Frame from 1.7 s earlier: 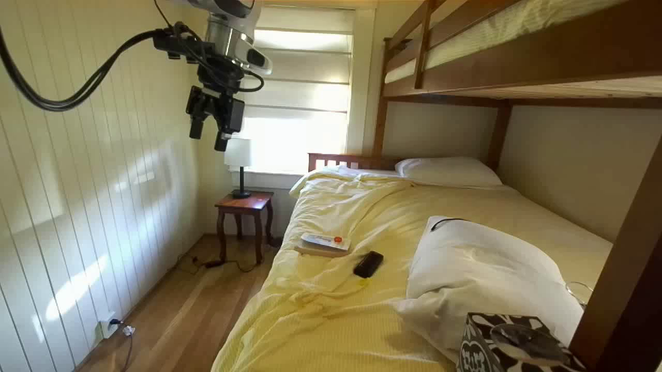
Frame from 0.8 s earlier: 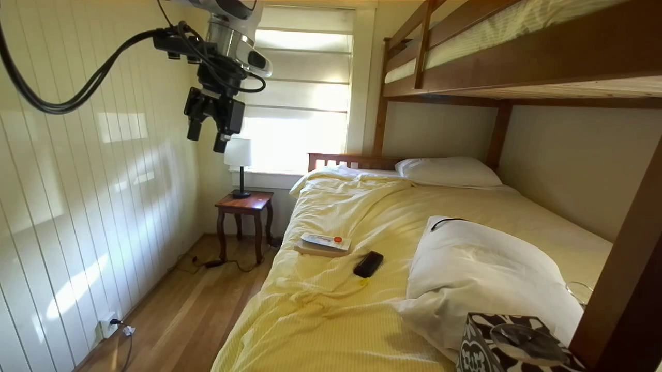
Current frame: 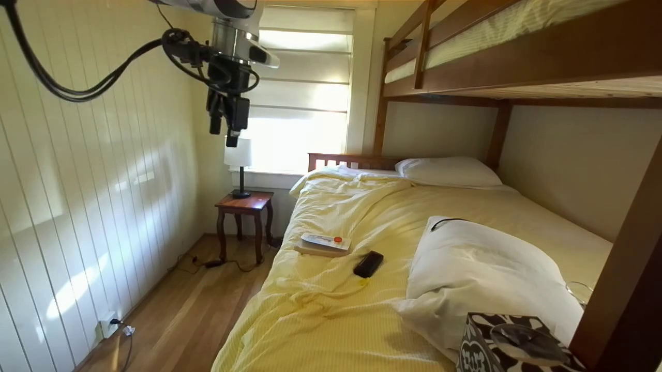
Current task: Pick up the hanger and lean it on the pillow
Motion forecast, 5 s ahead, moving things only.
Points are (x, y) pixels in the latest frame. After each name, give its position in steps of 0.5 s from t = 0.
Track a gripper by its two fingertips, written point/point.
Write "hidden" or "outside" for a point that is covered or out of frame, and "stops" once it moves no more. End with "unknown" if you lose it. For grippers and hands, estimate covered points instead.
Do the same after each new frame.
gripper: (233, 147)/(218, 135) (257, 147)/(251, 135) (325, 155)/(318, 144) (398, 170)/(392, 162) (409, 178)/(403, 170) (479, 226)/(462, 220) (505, 230)/(487, 224) (530, 247)/(504, 234) (539, 251)/(513, 237) (537, 251)/(519, 230) (568, 272)/(557, 248)

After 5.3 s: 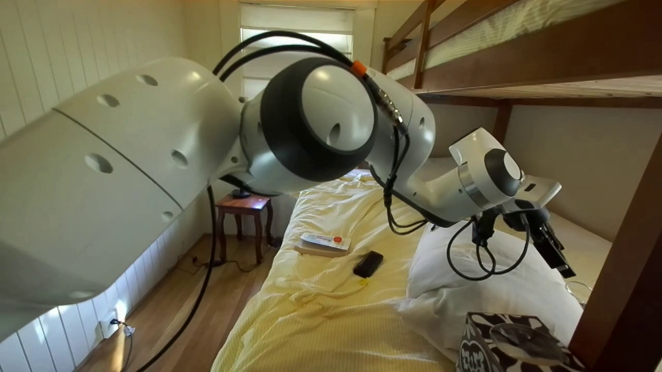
gripper: (570, 274)/(560, 250) (574, 289)/(561, 266) (584, 296)/(568, 274) (568, 293)/(555, 270) (568, 295)/(555, 272) (568, 281)/(556, 257) (584, 289)/(571, 263) (593, 290)/(579, 264) (580, 297)/(570, 276) (577, 294)/(574, 287) (579, 279)/(578, 278)

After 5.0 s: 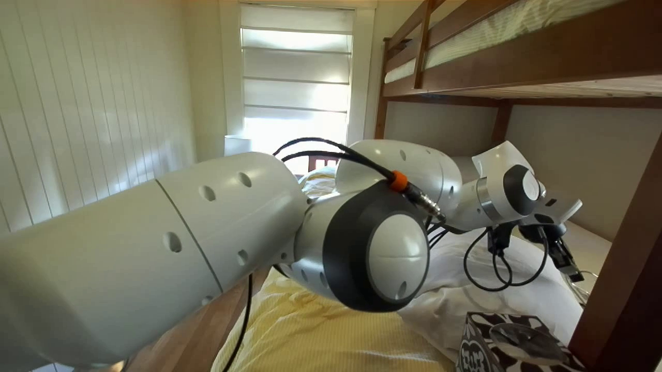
grey clothes hanger: (593, 299) (573, 247) (520, 229) (482, 213) (459, 193) (435, 174) (419, 162) (415, 162) (424, 176) (391, 196) (364, 209)
gripper: (579, 279)/(578, 278) (557, 212)/(556, 211) (493, 188)/(492, 187) (469, 182)/(468, 182) (464, 178)/(463, 178) (398, 150)/(398, 150) (402, 129)/(402, 129) (389, 134)/(388, 134) (395, 146)/(394, 146) (370, 160)/(370, 160) (349, 163)/(349, 163)

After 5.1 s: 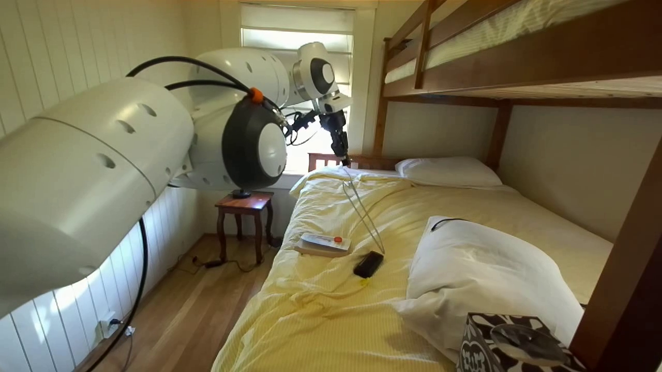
grey clothes hanger: (361, 211) (370, 219) (374, 234) (378, 249) (373, 257) (373, 257) (377, 263) (382, 271) (386, 280) stops
gripper: (348, 165)/(348, 164) (363, 173)/(364, 173) (366, 179)/(367, 178) (381, 198)/(382, 198) (379, 207)/(380, 207) (381, 211)/(382, 211) (382, 216)/(383, 215) (396, 225)/(397, 224) (397, 226)/(406, 220) (387, 207)/(395, 195) (407, 208)/(404, 199)

